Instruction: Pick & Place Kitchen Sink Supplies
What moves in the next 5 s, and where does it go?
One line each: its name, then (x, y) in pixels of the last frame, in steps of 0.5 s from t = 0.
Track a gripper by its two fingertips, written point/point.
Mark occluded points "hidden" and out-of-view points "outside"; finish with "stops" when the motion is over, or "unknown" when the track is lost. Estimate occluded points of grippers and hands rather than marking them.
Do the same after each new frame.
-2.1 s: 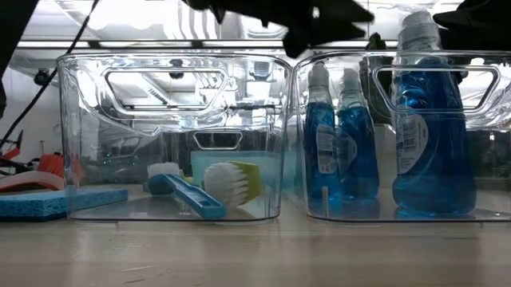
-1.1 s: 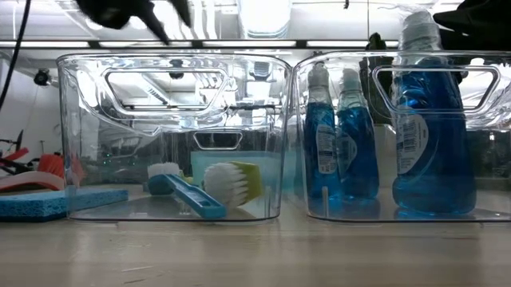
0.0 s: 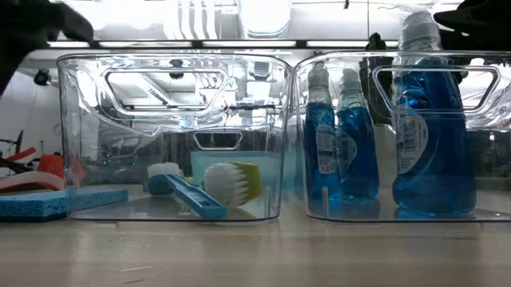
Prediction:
robot's left gripper: outside/(4, 98) outside/(4, 146) outside/(11, 162) outside/(9, 158) outside/(13, 181) outside/(0, 184) outside/(4, 154) outside/(3, 38) outside outside outside

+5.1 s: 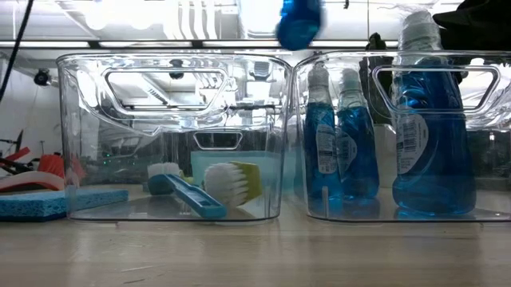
blue Dawn dish soap bottle: (301, 10) (343, 34) (345, 78) (336, 102) (335, 110) (334, 120) (334, 124) stops
robot's left gripper: outside outside outside (320, 15)/outside (321, 15)/outside (321, 14)/outside outside (191, 10)/outside (133, 74)/(149, 66) (142, 123)/(153, 118) (151, 138)/(161, 130)

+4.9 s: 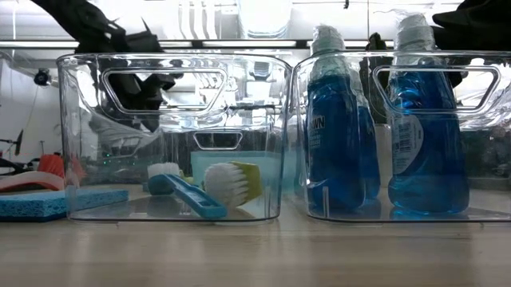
blue sponge: hidden hidden hidden hidden hidden (200, 104) (224, 116) (230, 136) (228, 149) (226, 160) (226, 163)
robot's left gripper: (152, 134)/(161, 126) (151, 161)/(163, 153) (156, 177)/(168, 170) (159, 168)/(160, 167) (151, 130)/(151, 130) (171, 93)/(171, 93) (205, 97)/(205, 97) (227, 117)/(227, 117) (231, 133)/(231, 133) (230, 142)/(230, 142) (233, 145)/(233, 145)

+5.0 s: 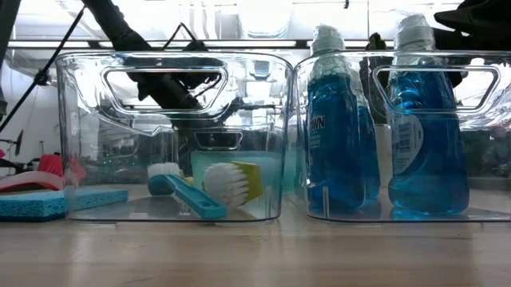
blue sponge: (54, 203) (54, 203) (54, 203) (54, 203) (54, 203) (54, 203) (54, 203) (54, 203) (54, 203) (45, 195) (31, 180)
clear plastic bin: (174, 137) (174, 137) (174, 137) (174, 137) (174, 137) (174, 137) (174, 137) (174, 137) (174, 137) (168, 136) (158, 134)
robot's left gripper: (233, 145)/(233, 145) (235, 144)/(235, 144) (233, 146)/(235, 144) (236, 130)/(242, 121) (229, 88)/(234, 77) (169, 44)/(169, 30) (103, 60)/(99, 44) (101, 122)/(88, 105) (105, 165)/(91, 156) (99, 190)/(86, 186) (77, 188)/(76, 188)

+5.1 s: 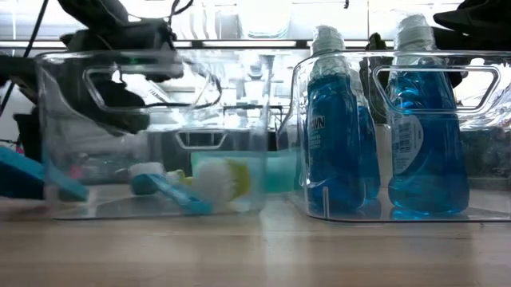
blue sponge: (28, 177) (52, 95) (136, 28) (174, 56) (212, 85) (251, 113) (248, 129) (245, 145) (244, 157) (244, 161) hidden
clear plastic bin: (156, 134) (161, 137) (168, 138) stops
robot's left gripper: (61, 183)/(61, 183) (78, 121)/(78, 121) (117, 60)/(117, 60) (201, 44)/(201, 44) (237, 92)/(237, 92) (233, 110)/(233, 110) (243, 127)/(243, 127) (233, 131)/(233, 131) (234, 131)/(235, 130) (230, 127)/(239, 123) (190, 100)/(200, 98)

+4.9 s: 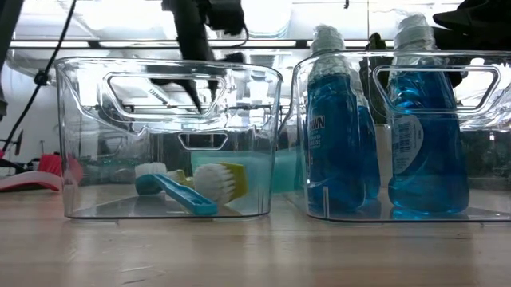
yellow-green dish brush: (181, 179) (181, 179) (181, 179) (181, 179) (179, 171) (182, 128) (187, 62) (192, 58) (196, 69) (200, 81) (198, 106)
robot's left gripper: (204, 103)/(214, 100) (171, 124)/(180, 124) (177, 156)/(185, 154) (178, 170)/(186, 168) (185, 165)/(186, 164) (181, 126)/(182, 125) (189, 51)/(191, 49) (205, 13)/(206, 11) (206, 58)/(208, 55) (201, 88)/(204, 85) (200, 110)/(204, 106)

